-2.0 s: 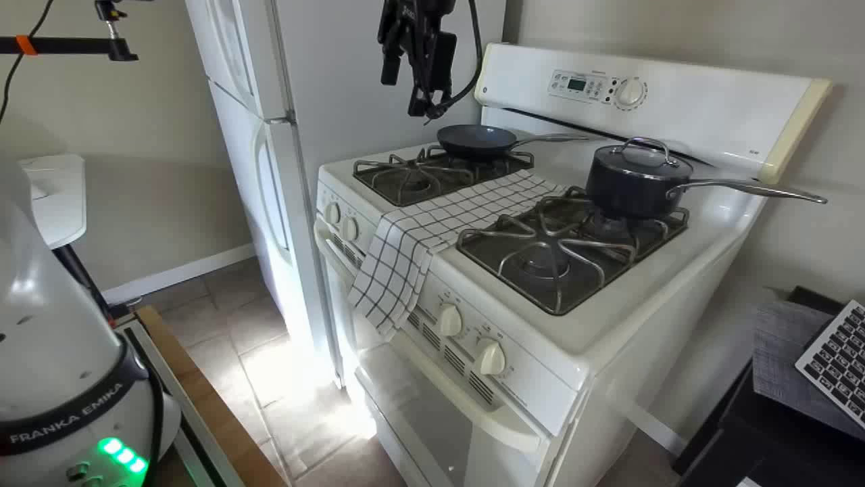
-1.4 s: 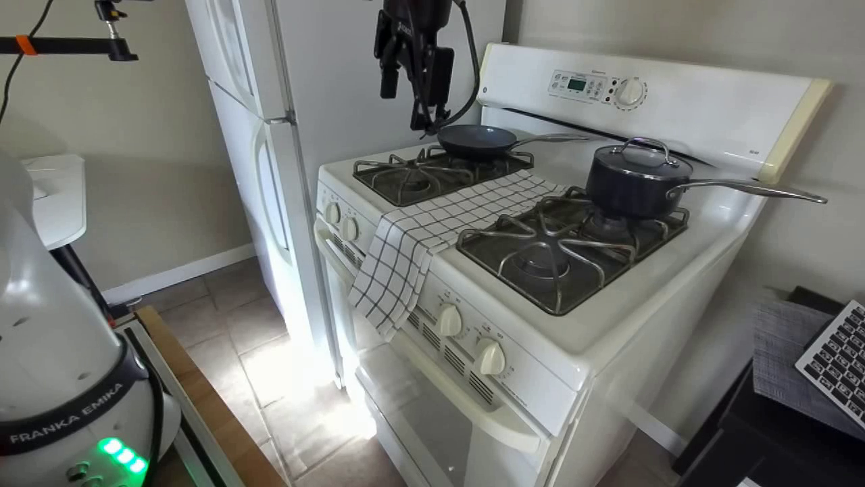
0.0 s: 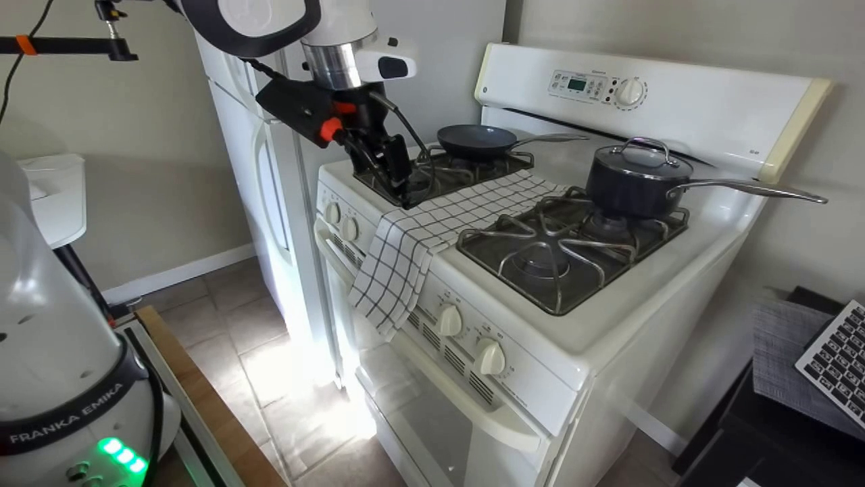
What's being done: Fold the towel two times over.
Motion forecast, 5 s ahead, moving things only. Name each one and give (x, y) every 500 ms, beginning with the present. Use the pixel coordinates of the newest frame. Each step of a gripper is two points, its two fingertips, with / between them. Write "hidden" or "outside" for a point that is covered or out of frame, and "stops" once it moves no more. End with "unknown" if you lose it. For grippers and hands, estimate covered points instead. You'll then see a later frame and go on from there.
gripper: (396, 195)/(363, 173) (395, 199)/(360, 179) (376, 220)/(340, 198) (392, 222)/(353, 201) (404, 223)/(368, 203) (404, 236)/(367, 217) (397, 250)/(360, 231) (401, 276)/(364, 253) (396, 320)/(359, 285) (378, 341)/(341, 301) (378, 341)/(341, 302)

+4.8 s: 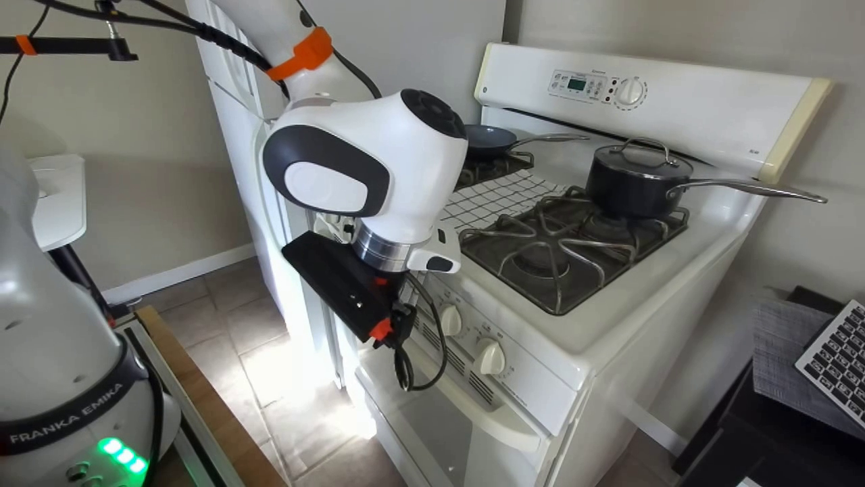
gripper: (377, 343)/(340, 304) (376, 341)/(339, 302) (392, 330)/(354, 296) (400, 334)/(361, 302) (400, 340)/(362, 310) (412, 351)/(374, 318) (408, 357)/(383, 331) (395, 349)/(391, 344) (396, 354)/(382, 337) (400, 360)/(374, 328) (398, 358)/(386, 342)

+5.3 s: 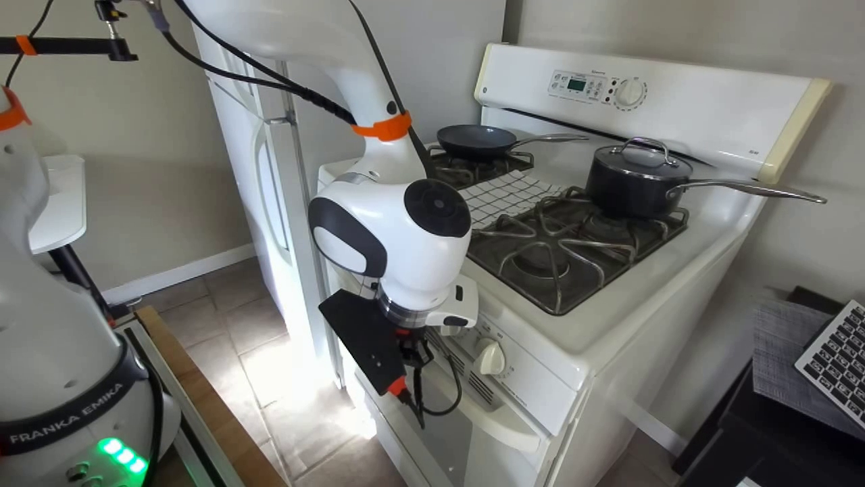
white checkered towel: (432, 230) (433, 228) (438, 223) (444, 216) (450, 210) (456, 203) (463, 197) (473, 195) (475, 193) (480, 191) (487, 192)
gripper: (394, 355)/(390, 350) (389, 348)/(386, 344) (377, 304)/(375, 301) (366, 257)/(364, 253) (365, 209)/(364, 205) (369, 197)/(368, 192) (414, 134)/(414, 129) (451, 123)/(451, 119) (460, 119)/(460, 115) (488, 117)/(488, 113) (521, 119)/(521, 115)

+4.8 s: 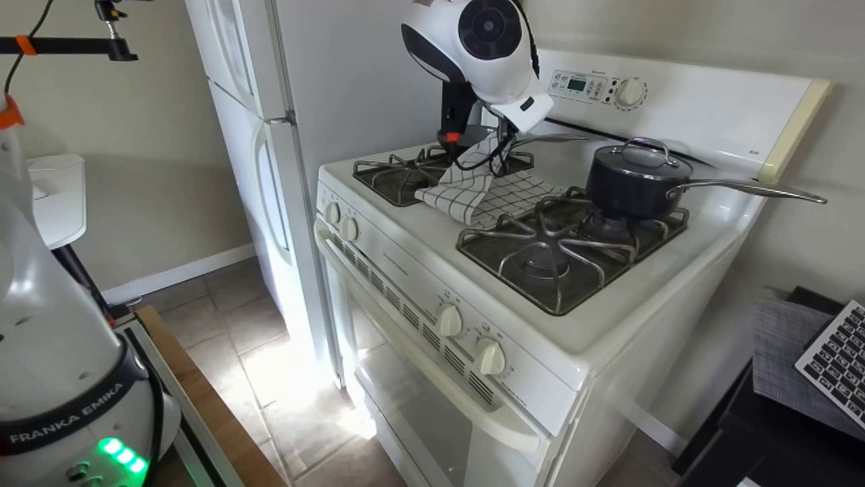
white checkered towel: (484, 191) (491, 193) (494, 193) (496, 194) stops
gripper: (508, 121)/(508, 117) (531, 121)/(531, 117) (542, 134)/(542, 130) (551, 140)/(551, 137) (552, 148)/(551, 130) (551, 146)/(537, 113) (554, 124)/(524, 101) (549, 132)/(510, 119) (540, 146)/(498, 135) (533, 164)/(487, 156) (512, 181)/(464, 179)

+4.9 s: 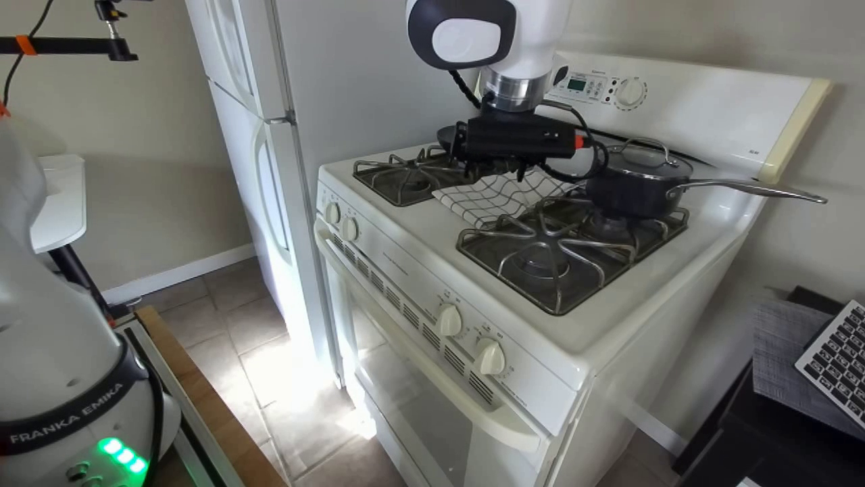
white checkered towel: (501, 195) (501, 195) (501, 195) (501, 195) (501, 195) (502, 195) (504, 196) (502, 192) (495, 190) (485, 186) (480, 183)
gripper: (517, 179)/(468, 177) (490, 192)/(444, 194) (483, 192)/(440, 198) (484, 199)/(444, 206) (480, 206)/(450, 212) (474, 211)/(454, 215) (470, 210)/(468, 211) (474, 197)/(471, 197) (471, 191)/(468, 191) (457, 168)/(454, 169) (448, 161)/(445, 161)

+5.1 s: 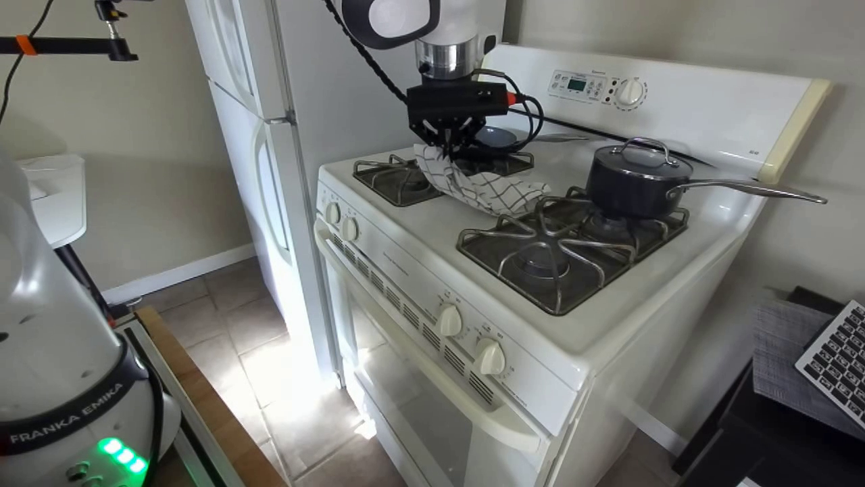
white checkered towel: (480, 183) (477, 176) (478, 169) (484, 172) (490, 178) (494, 180) stops
gripper: (449, 161)/(446, 162) (454, 150)/(452, 150) (459, 129)/(456, 129) (483, 134)/(481, 135) (501, 149)/(499, 150) (512, 152)/(509, 153) (523, 152)/(512, 156) (538, 144)/(504, 155) (542, 160)/(508, 168) (510, 181)/(501, 182) (505, 197)/(505, 197)

